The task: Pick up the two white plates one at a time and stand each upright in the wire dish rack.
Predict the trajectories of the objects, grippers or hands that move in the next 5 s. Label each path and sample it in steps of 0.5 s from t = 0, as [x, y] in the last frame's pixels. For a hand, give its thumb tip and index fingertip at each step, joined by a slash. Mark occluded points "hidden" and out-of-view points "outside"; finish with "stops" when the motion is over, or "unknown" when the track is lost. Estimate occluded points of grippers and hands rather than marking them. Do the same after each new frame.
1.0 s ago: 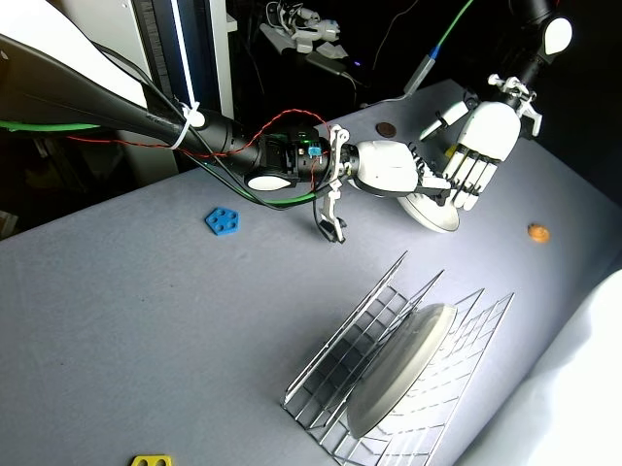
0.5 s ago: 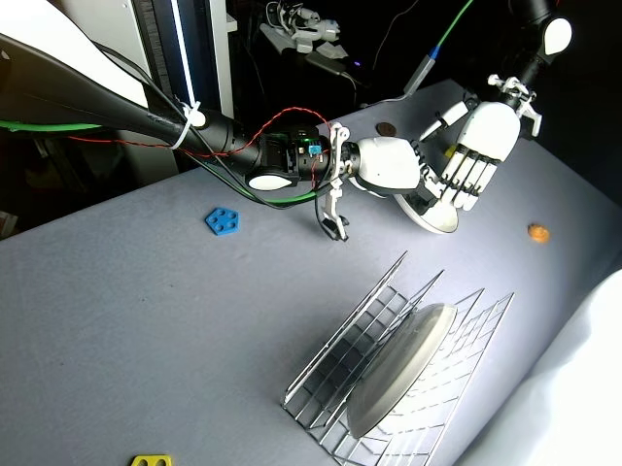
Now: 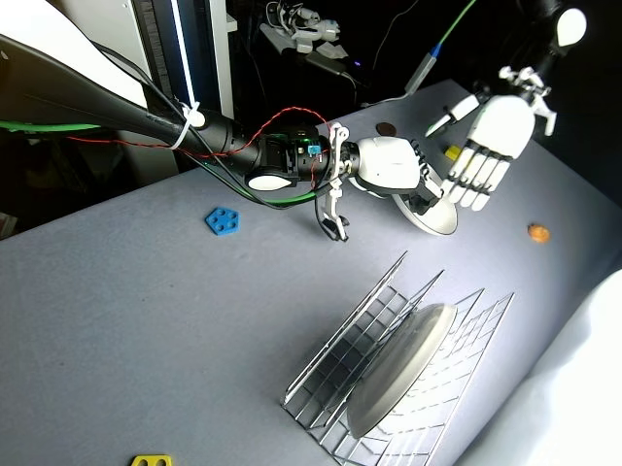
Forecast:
white plate: [423, 198] [415, 196] [412, 186] [424, 170] [426, 158] [426, 163] [425, 180] [409, 214] [403, 238] [399, 260] [399, 280]
left robot hand: [399, 183]/[422, 182] [392, 181]/[414, 178] [394, 164]/[419, 162] [408, 143]/[436, 143] [411, 128]/[442, 130] [412, 129]/[446, 133] [413, 143]/[450, 149] [401, 176]/[439, 182] [397, 201]/[435, 208] [394, 224]/[432, 230] [395, 246]/[433, 252]
right robot hand: [426, 136]/[443, 193] [448, 121]/[473, 184] [457, 116]/[483, 178] [462, 113]/[486, 177] [464, 111]/[488, 177] [464, 112]/[487, 178] [462, 113]/[486, 180] [461, 113]/[486, 180] [456, 116]/[480, 181] [451, 118]/[472, 183] [442, 120]/[460, 184]

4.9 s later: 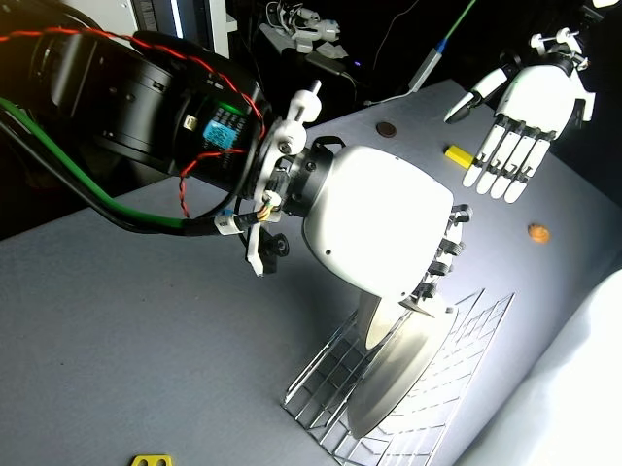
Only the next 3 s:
white plate: [397, 278] [407, 289] [397, 301] [397, 302] stops
white plate: [401, 370] [401, 370] [414, 380] [418, 383] [419, 386] [414, 382] [409, 378]
left robot hand: [393, 243]/[431, 249] [405, 257]/[441, 267] [394, 278]/[428, 289] [391, 279]/[437, 292] [391, 272]/[473, 284] [409, 237]/[505, 237] [428, 202]/[537, 189]
right robot hand: [446, 120]/[466, 184] [424, 120]/[435, 184] [414, 122]/[423, 185] [409, 122]/[417, 185] [407, 122]/[415, 184] [410, 120]/[419, 183] [413, 118]/[424, 182]

